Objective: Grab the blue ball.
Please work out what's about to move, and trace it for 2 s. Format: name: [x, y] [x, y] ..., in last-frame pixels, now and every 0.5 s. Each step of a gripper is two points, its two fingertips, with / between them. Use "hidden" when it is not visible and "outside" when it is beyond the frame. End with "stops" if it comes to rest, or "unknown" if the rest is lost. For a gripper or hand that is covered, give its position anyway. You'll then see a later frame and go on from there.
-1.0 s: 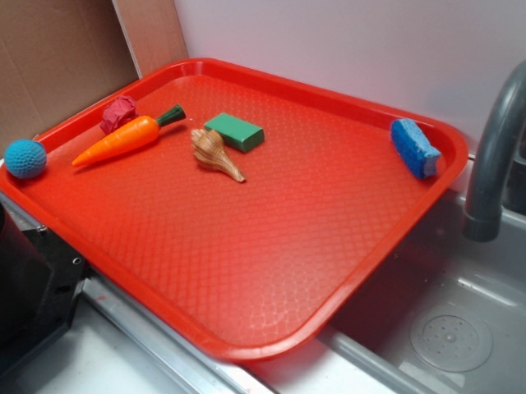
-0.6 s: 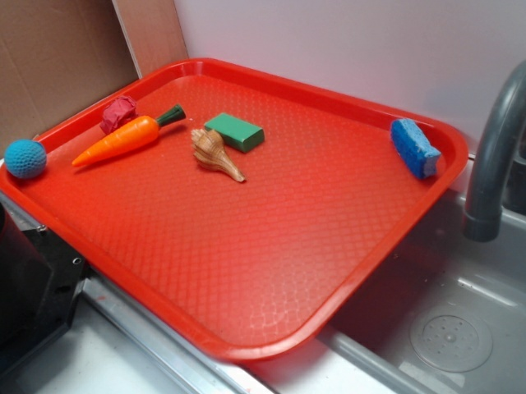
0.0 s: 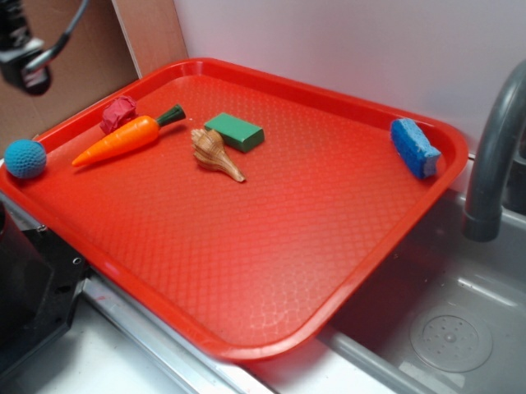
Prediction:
blue ball: [25, 158] [25, 158] [25, 158] [26, 158] [35, 154]
robot's right gripper: outside/[26, 75] outside outside [5, 126]/[3, 162] [42, 139]/[40, 170]

